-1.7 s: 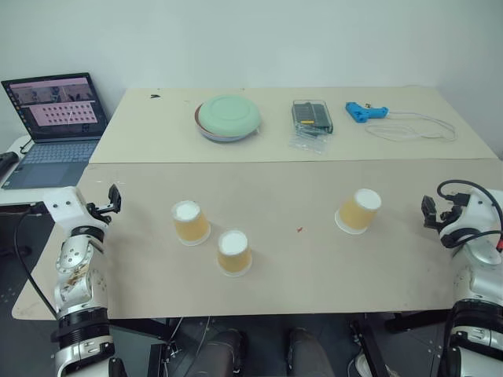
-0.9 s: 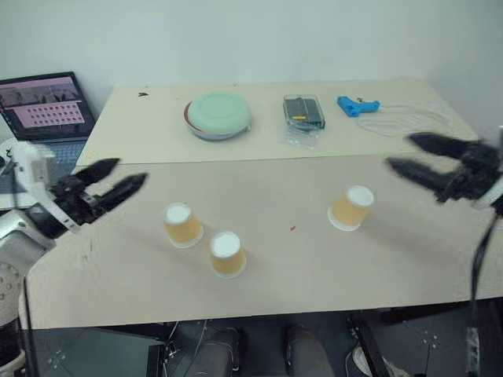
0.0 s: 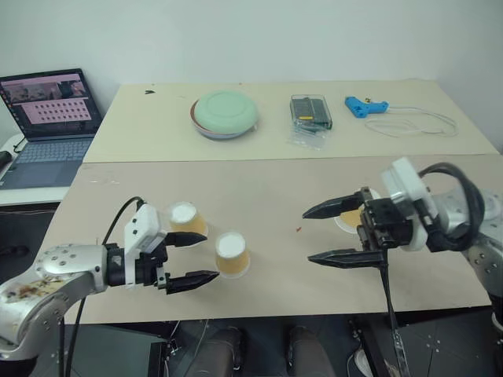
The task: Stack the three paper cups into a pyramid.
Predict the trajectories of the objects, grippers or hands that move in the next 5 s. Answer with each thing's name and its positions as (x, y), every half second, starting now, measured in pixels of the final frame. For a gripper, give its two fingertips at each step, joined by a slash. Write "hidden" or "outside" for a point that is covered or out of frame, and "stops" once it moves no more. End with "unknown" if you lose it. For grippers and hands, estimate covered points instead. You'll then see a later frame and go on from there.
yellow paper cup: (232, 254) (231, 253) (231, 251) (236, 242) (258, 227) (275, 218) (274, 228) (272, 239) (270, 243) stops
yellow paper cup: (357, 210) (355, 210) (354, 210) (354, 210) (354, 210) (354, 210) (354, 209) stops
left gripper: (220, 273)/(207, 237) (233, 262)/(221, 229) (241, 252)/(229, 224) (247, 243)/(236, 219) (270, 228)/(262, 203) (286, 215)/(280, 189) (280, 209)/(275, 180) (273, 203)/(269, 170) (238, 188)/(227, 158) (175, 187)/(148, 167) (185, 221)/(160, 204)
right gripper: (307, 258)/(302, 217) (304, 259)/(306, 224) (303, 257)/(310, 226) (304, 253)/(312, 222) (303, 248)/(313, 218) (303, 244)/(314, 215) (303, 244)/(314, 214) (304, 243)/(315, 214) (303, 243)/(314, 214) (300, 244)/(310, 215) (298, 244)/(308, 215)

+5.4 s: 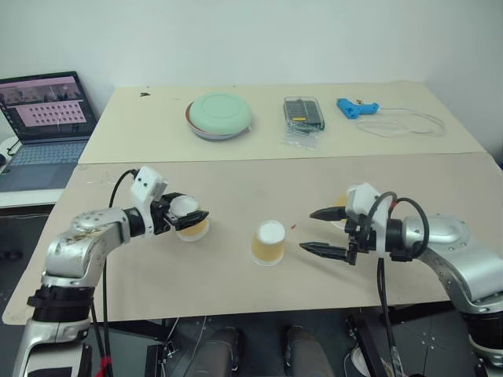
yellow paper cup: (269, 243) (269, 243) (271, 245) (277, 245) (281, 246) (281, 246) (281, 246) (283, 246) (278, 246) stops
yellow paper cup: (189, 218) (187, 216) (229, 243) (234, 242) (241, 244) (241, 247) (241, 251) (244, 251) (239, 251) stops
yellow paper cup: (349, 207) (349, 207) (349, 207) (349, 207) (349, 207) (349, 207) (349, 207) (354, 209) (347, 206) (340, 199) (333, 193)
left gripper: (209, 212)/(187, 196) (208, 209)/(195, 196) (251, 245)/(245, 225) (257, 244)/(250, 225) (264, 247)/(257, 228) (261, 249)/(254, 227) (253, 250)/(244, 218) (234, 225)/(226, 186) (233, 224)/(224, 186) (232, 227)/(223, 189) (231, 229)/(221, 193)
right gripper: (299, 244)/(309, 216) (299, 245)/(310, 216) (300, 240)/(312, 212) (302, 240)/(314, 211) (305, 237)/(317, 209) (305, 238)/(317, 209) (306, 240)/(317, 211) (348, 251)/(367, 225) (357, 228)/(383, 217) (348, 211)/(374, 202) (336, 201)/(360, 191)

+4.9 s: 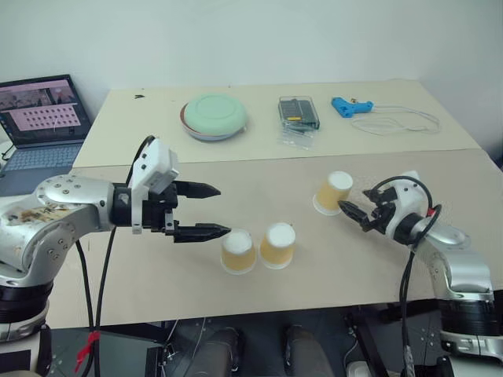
yellow paper cup: (333, 193) (332, 193) (322, 189) (318, 188) (319, 187) (301, 190) (276, 207) (254, 218) stops
left gripper: (231, 229)/(221, 193) (232, 229)/(222, 192) (233, 228)/(222, 191) (232, 225)/(220, 188) (233, 225)/(220, 188) (230, 224)/(217, 188) (228, 222)/(215, 187) (226, 221)/(213, 186) stops
right gripper: (338, 202)/(362, 192) (329, 199)/(353, 187) (313, 181)/(335, 170) (309, 181)/(331, 170) (311, 178)/(330, 168) (295, 187)/(307, 167) (274, 208)/(278, 178) (253, 223)/(251, 186) (254, 224)/(252, 188) stops

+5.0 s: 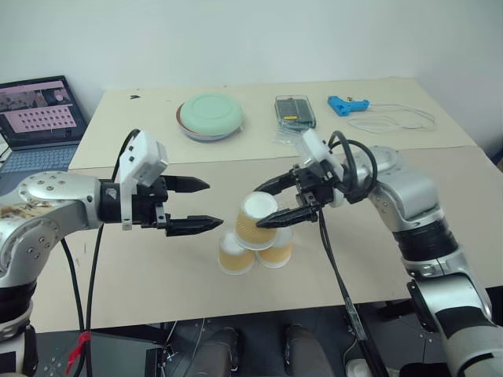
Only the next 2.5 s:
left gripper: (224, 221)/(210, 187) (224, 219)/(210, 185) (224, 218)/(211, 185) (208, 191)/(185, 167) (155, 181)/(129, 181) (129, 185)/(102, 192)
right gripper: (256, 225)/(253, 192) (258, 224)/(255, 188) (259, 219)/(254, 185) (301, 116)/(306, 76) (352, 155)/(370, 141) (392, 177)/(414, 174)

